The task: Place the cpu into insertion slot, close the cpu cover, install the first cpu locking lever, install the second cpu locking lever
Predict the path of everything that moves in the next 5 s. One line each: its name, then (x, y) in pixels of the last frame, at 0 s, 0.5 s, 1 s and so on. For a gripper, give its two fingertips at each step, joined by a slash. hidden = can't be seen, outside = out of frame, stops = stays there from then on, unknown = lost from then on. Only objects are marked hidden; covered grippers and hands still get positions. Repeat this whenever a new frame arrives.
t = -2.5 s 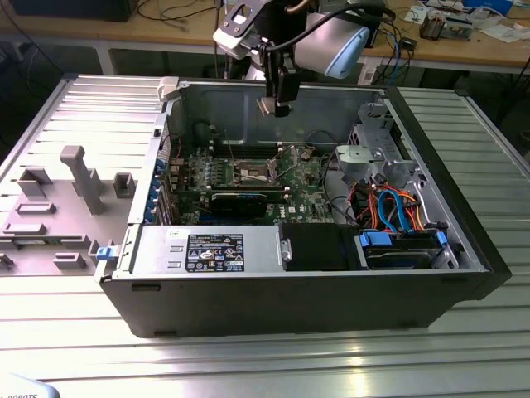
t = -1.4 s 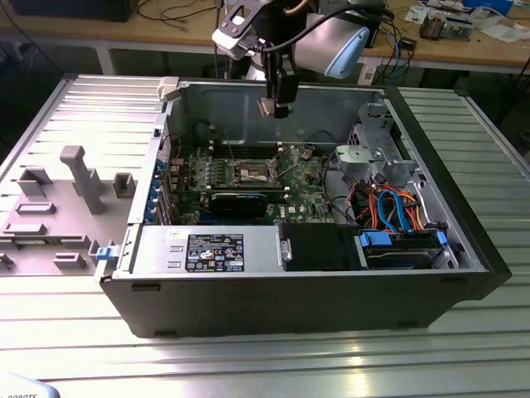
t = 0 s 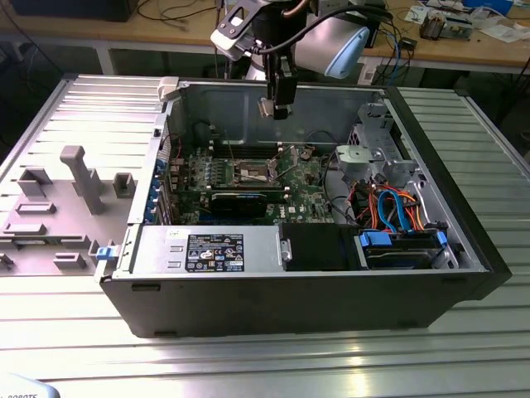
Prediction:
gripper: (279, 117)/(274, 101) (279, 119)/(274, 103) (277, 122)/(275, 106) (274, 122)/(272, 106) (274, 122)/(272, 106) (274, 122)/(272, 106) (272, 123)/(271, 107) (271, 126)/(270, 110) stops

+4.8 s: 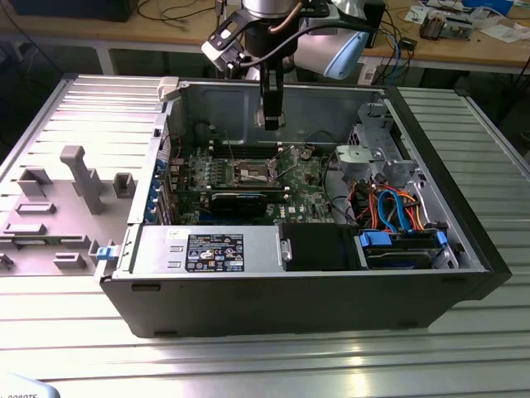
silver cpu chip: (271, 115) (270, 119) (269, 123) (269, 126) (268, 130) (267, 134) (266, 138) (265, 144) (263, 152) (262, 157) (261, 161)
gripper: (271, 128)/(270, 112) (270, 132)/(269, 116) (270, 134)/(269, 118) (269, 139)/(268, 123) (269, 143)/(267, 127) (268, 147)/(264, 131) (267, 151)/(263, 135) (266, 156)/(262, 140) (265, 163)/(262, 147) (264, 168)/(262, 151) (262, 172)/(260, 155)

